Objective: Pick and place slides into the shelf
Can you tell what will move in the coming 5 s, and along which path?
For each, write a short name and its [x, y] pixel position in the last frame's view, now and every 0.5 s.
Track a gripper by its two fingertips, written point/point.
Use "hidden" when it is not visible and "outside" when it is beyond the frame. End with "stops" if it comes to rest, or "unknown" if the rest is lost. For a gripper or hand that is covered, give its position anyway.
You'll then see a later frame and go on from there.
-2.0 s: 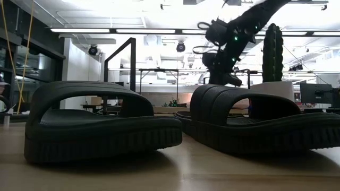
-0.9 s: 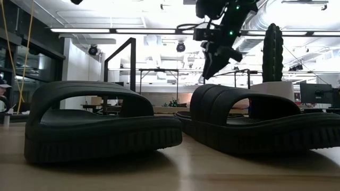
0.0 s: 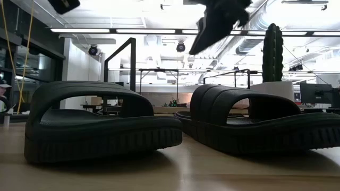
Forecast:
robot's right gripper: [192, 53]/[190, 53] [186, 8]/[183, 12] [187, 7]/[183, 11] [186, 7]/[183, 11] outside/[187, 2] outside stops

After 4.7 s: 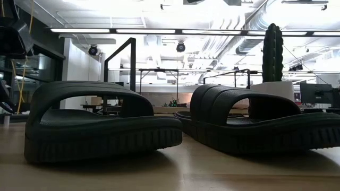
pink slide sandal: hidden hidden hidden hidden hidden [25, 50] [52, 11] [91, 15] [92, 9] [93, 3] [100, 4]
robot's right gripper: outside outside outside outside/[186, 1] outside outside outside outside outside outside outside

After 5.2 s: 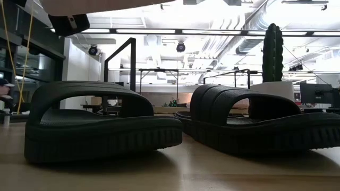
pink slide sandal: [101, 3] [120, 6] [125, 10] [133, 6] [135, 4] [137, 4] [140, 5] hidden hidden hidden [161, 2]

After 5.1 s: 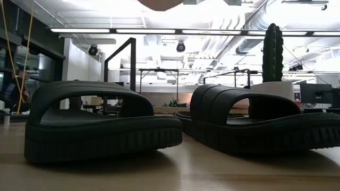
pink slide sandal: [161, 2] [178, 5] [184, 5] [192, 7] [200, 15] [205, 34] [208, 51] [204, 62] [200, 74] [198, 81] [199, 83]
robot's right gripper: outside outside outside [195, 1]/[195, 1] [194, 16]/[194, 16] [196, 34]/[196, 34] [198, 42]/[198, 42] [191, 52]/[191, 52] [190, 68]/[190, 68] [188, 75]/[188, 75] [189, 76]/[189, 76]

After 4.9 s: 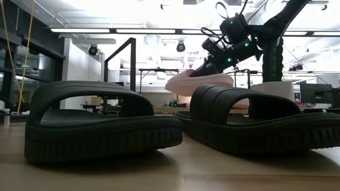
pink slide sandal: [199, 83] [198, 83] [196, 92] [196, 97] [199, 97] [200, 97] stops
robot's right gripper: [189, 76]/[189, 76] [189, 77]/[189, 77] [186, 88]/[186, 88] [188, 92]/[188, 92] [193, 90]/[193, 90] [194, 92]/[194, 92] [195, 93]/[195, 93] [198, 95]/[198, 95] [199, 98]/[199, 95] [200, 98]/[199, 94] [201, 90]/[201, 87]

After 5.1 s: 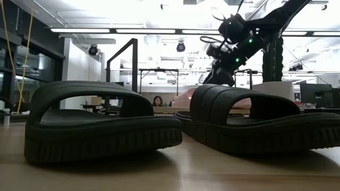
robot's left gripper: outside outside outside outside outside [97, 22]/[84, 2] [93, 49]/[79, 29] [76, 45]/[57, 20] [79, 63]/[61, 40] [81, 66]/[65, 43] [82, 89]/[68, 70]
robot's right gripper: [202, 88]/[202, 85] [198, 71]/[197, 69] [194, 53]/[192, 51] [193, 8]/[191, 11] outside outside outside outside outside outside outside

